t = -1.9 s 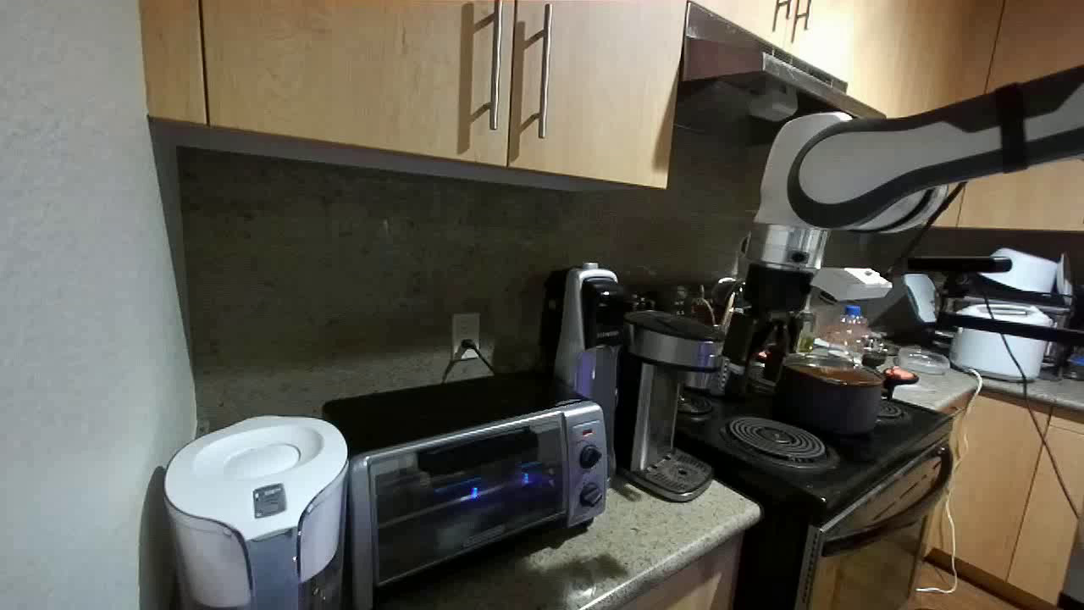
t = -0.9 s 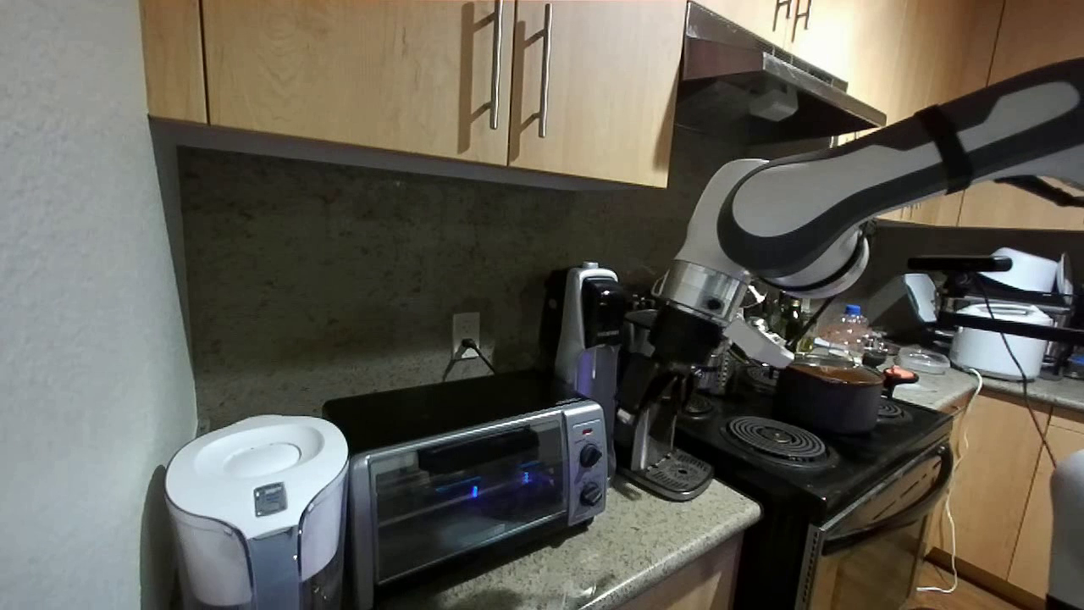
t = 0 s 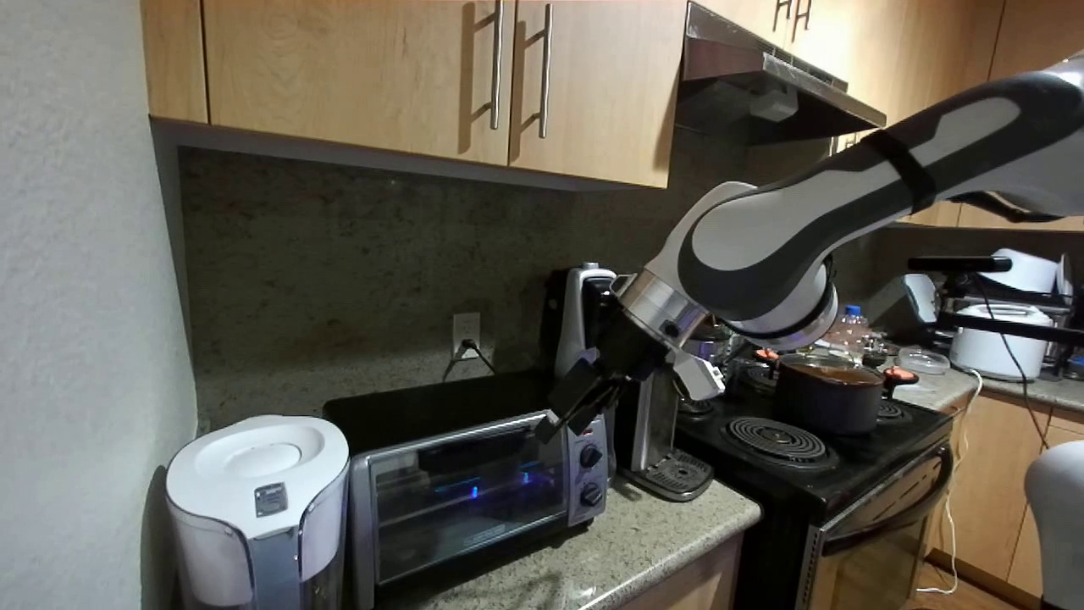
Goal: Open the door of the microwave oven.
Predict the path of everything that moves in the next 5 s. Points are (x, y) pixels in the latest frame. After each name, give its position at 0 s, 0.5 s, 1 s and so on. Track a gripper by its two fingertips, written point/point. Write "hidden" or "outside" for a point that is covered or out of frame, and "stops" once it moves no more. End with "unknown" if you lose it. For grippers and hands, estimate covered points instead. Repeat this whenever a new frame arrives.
gripper: (572, 428)/(543, 436) (572, 420)/(543, 427) (579, 395)/(552, 399) (625, 335)/(597, 324) (622, 333)/(592, 322) (610, 344)/(591, 339) (548, 357)/(547, 357) (519, 376)/(519, 376) (518, 396)/(517, 396) (523, 415)/(522, 415) (521, 427)/(520, 428)

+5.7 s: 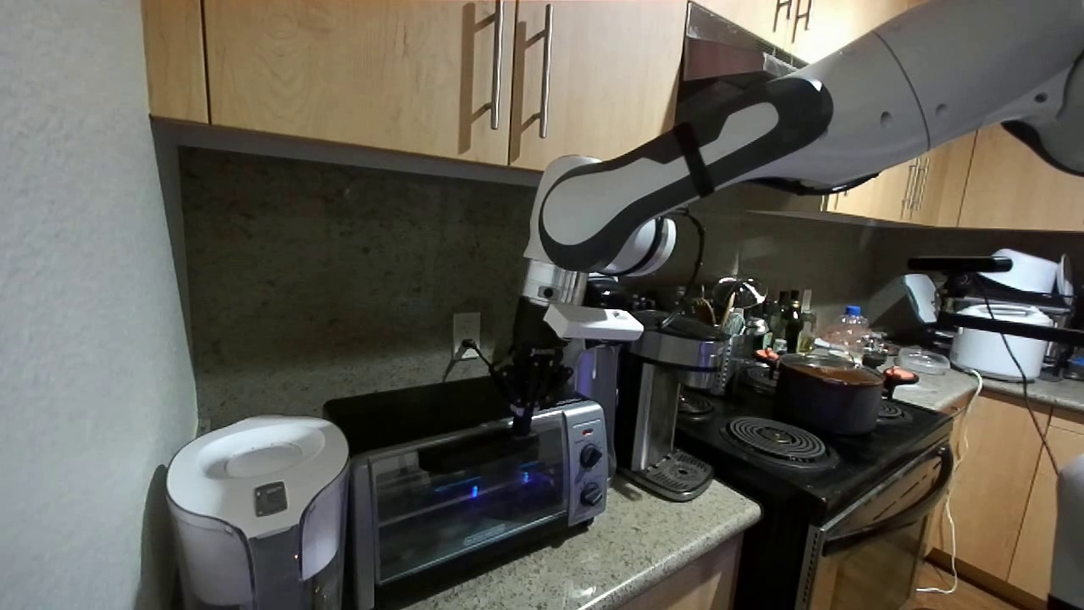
gripper: (520, 430)/(519, 430) (525, 437)/(524, 437) (526, 437)/(525, 437) (525, 443)/(524, 443) (514, 427)/(513, 427) (509, 421)/(508, 421) (502, 430)/(501, 430) (500, 432)/(499, 432) (502, 436)/(500, 436) (512, 450)/(510, 450) (532, 478)/(531, 478)

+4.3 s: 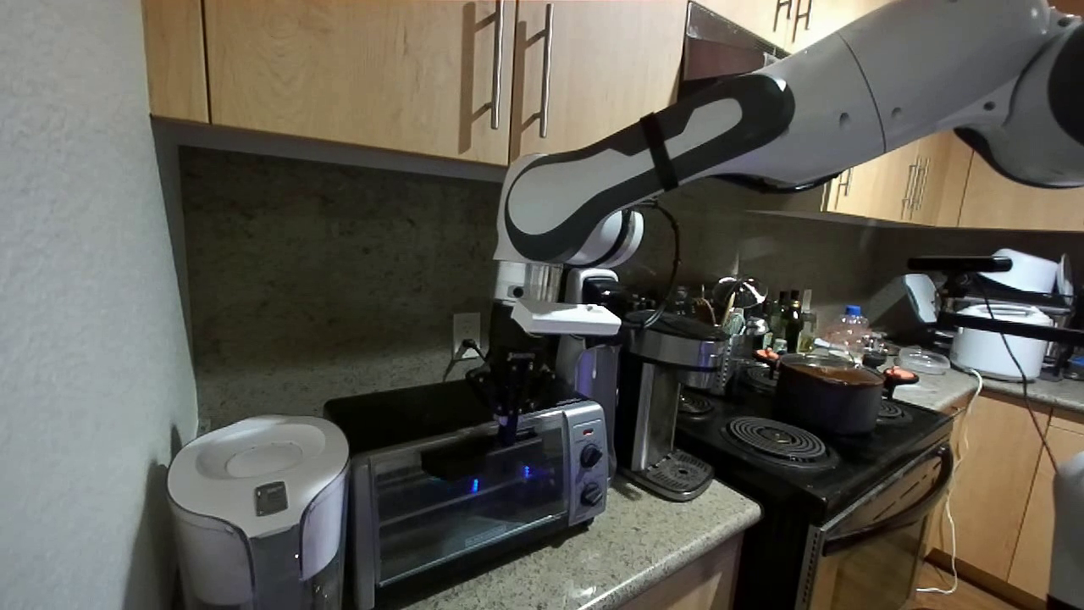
glass toaster oven door with black handle: (474, 496) (479, 512) (477, 507) (476, 505) (477, 509) (479, 514) (483, 528) (497, 571) (505, 593) stops
gripper: (506, 441)/(504, 442) (524, 469)/(523, 469) (533, 480)/(532, 480) (533, 480)/(531, 480) (534, 490)/(533, 490) (539, 499)/(537, 500) (537, 504)/(535, 504) (529, 503)/(528, 504) (532, 507)/(530, 508) (533, 503)/(531, 503) (541, 495)/(522, 502)

